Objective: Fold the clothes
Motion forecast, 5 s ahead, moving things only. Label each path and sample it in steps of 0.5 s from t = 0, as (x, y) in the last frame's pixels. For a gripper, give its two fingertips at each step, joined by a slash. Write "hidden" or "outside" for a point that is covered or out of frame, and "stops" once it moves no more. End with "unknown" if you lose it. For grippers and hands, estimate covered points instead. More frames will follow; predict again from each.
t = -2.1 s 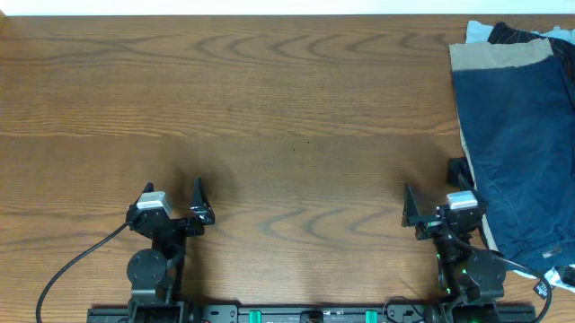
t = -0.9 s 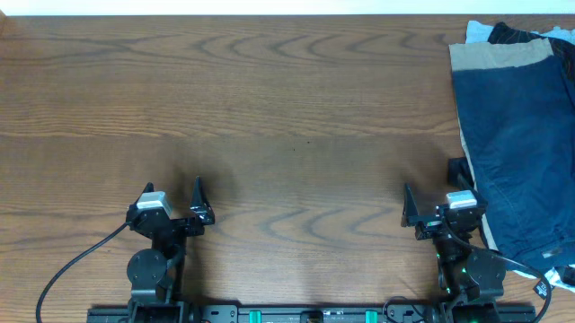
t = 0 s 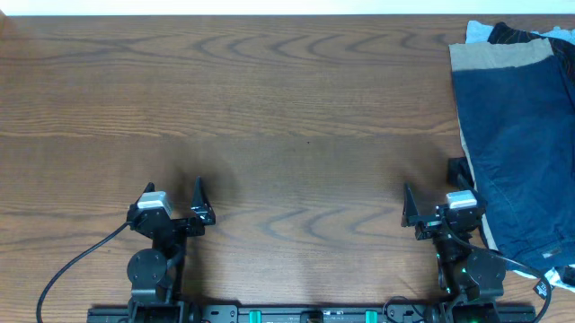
dark blue shorts: (524, 160) (524, 160) (524, 160) (524, 160) (524, 160) (524, 160) (524, 160) (524, 160) (514, 156) (478, 155) (442, 156)
robot's left gripper: (152, 186)/(198, 181) (162, 199)/(205, 193) (163, 187)/(209, 182) (167, 188)/(212, 183) stops
robot's right gripper: (406, 184)/(456, 176) (413, 191)/(463, 186) (426, 181)/(478, 181) (463, 173)/(512, 188) (480, 170)/(508, 182) (470, 163)/(497, 175) (471, 165)/(489, 173) (482, 166)/(482, 166) (482, 135)/(482, 135) (390, 125)/(390, 125) (339, 151)/(379, 141)

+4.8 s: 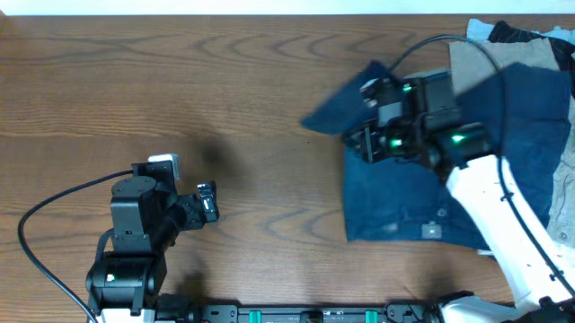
dark blue shorts: (445, 157) (440, 155) (438, 154) (438, 154) (438, 154) (436, 151) (398, 161) (398, 161) (378, 156) (319, 141) (279, 132)
robot's left gripper: (168, 188)/(213, 183) (180, 191)/(221, 184) (224, 209)/(256, 195) (248, 219)/(284, 212) (227, 222)/(266, 215) (224, 222)/(264, 215) (222, 218)/(261, 210) (262, 210)/(297, 206) (290, 225)/(314, 220) (241, 179)/(241, 178) (176, 176)/(206, 148)
robot's right gripper: (340, 140)/(352, 136) (375, 159)/(421, 156) (393, 170)/(440, 173) (374, 182)/(416, 180) (335, 225)/(363, 216) (345, 220)/(345, 220) (278, 223)/(299, 211) (339, 181)/(372, 175) (375, 175)/(410, 175) (397, 179)/(431, 182) (395, 179)/(433, 182)

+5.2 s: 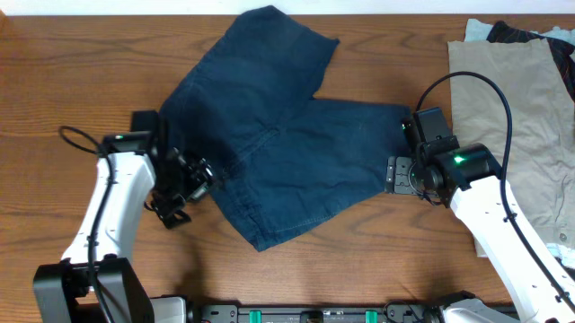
dark blue shorts: (273, 132) (273, 132) (273, 132) (271, 138) (266, 146) (258, 150) (263, 146) (283, 134) (314, 153) (305, 148) (297, 142)
robot's left gripper: (192, 218)/(226, 191) (244, 253)/(276, 226) (260, 257)/(279, 232) (267, 248)/(275, 232) (222, 251)/(224, 248) (202, 249)/(205, 244) (202, 249)/(206, 244) (229, 221)/(231, 220) (240, 240)/(241, 239) (221, 232)/(222, 232) (208, 199)/(209, 198)
robot's right gripper: (394, 177)/(434, 181) (393, 174)/(433, 179) (393, 174)/(433, 179) (394, 176)/(433, 180) (390, 179)/(430, 184) (377, 223)/(397, 238) (374, 227)/(374, 227) (414, 207)/(414, 207) (439, 242)/(439, 242) (449, 206)/(449, 206) (416, 120)/(416, 120)

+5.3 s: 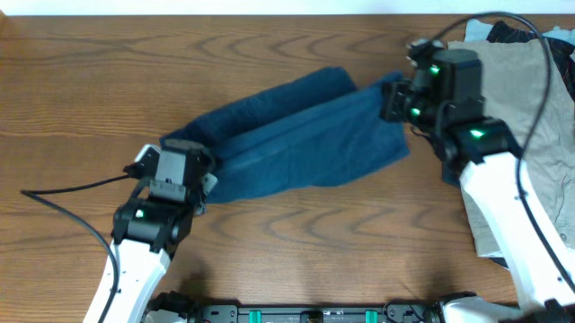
dark blue shorts: (292, 139) (280, 136) (279, 136) (277, 136) (277, 136) (277, 136) (277, 136) (276, 137) (273, 145) (271, 152) (270, 157)
robot's left gripper: (194, 177)/(194, 176) (167, 162)/(179, 135) (154, 170)/(168, 143) (162, 178)/(180, 154) (186, 177)/(191, 171) (167, 186)/(197, 162) (160, 186)/(187, 162) (188, 178)/(189, 178) (180, 173)/(181, 173) (193, 152)/(194, 151) (195, 152)/(196, 151)
robot's right gripper: (386, 86)/(386, 86) (340, 76)/(371, 76) (340, 114)/(380, 113) (350, 131)/(374, 130) (357, 153)/(374, 153) (370, 124)/(392, 125) (354, 128)/(376, 127) (350, 132)/(365, 131) (309, 165)/(310, 165) (251, 203)/(255, 201) (323, 155)/(335, 153)

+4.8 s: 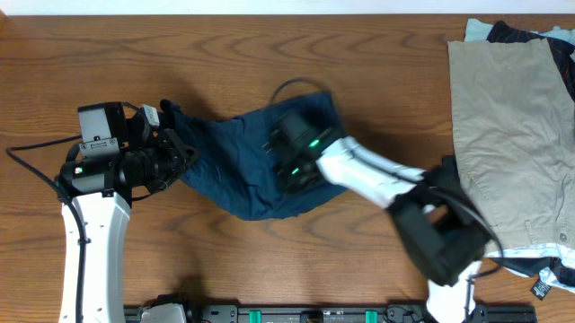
dark blue shorts: (270, 157) (270, 157) (280, 157) (290, 158) (292, 160) (293, 160) (278, 154) (220, 137) (145, 130) (102, 134) (102, 134)
robot's left gripper: (195, 152)/(196, 151) (201, 152)/(202, 151) (266, 149)/(267, 149) (309, 147)/(310, 147) (281, 140)/(296, 134) (222, 140)/(247, 125) (245, 141)/(247, 140) (167, 124)/(168, 124) (76, 148)/(86, 110) (212, 155)/(247, 142) (210, 221)/(254, 221)
robot's right gripper: (282, 184)/(292, 180) (348, 158)/(358, 157) (349, 169)/(357, 168) (336, 177)/(346, 175) (363, 174)/(384, 172) (339, 160)/(359, 157) (324, 169)/(344, 165) (338, 172)/(360, 167) (341, 171)/(362, 165) (340, 163)/(373, 161) (395, 166)/(431, 177)

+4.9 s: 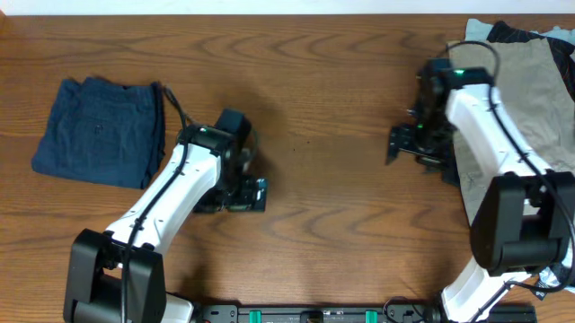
robot's left gripper: (216, 213)/(259, 213) (202, 196)/(248, 197) (145, 206)/(199, 210) (140, 211)/(195, 215) (140, 211)/(195, 215) (140, 211)/(195, 215) (140, 211)/(195, 215) (140, 211)/(195, 215) (136, 211)/(192, 214) (124, 218)/(176, 207) (132, 190)/(180, 178)
robot's right gripper: (389, 164)/(425, 174) (407, 149)/(447, 157) (431, 189)/(483, 193) (426, 231)/(477, 236) (427, 216)/(478, 219) (416, 181)/(464, 175) (408, 183)/(456, 176) stops

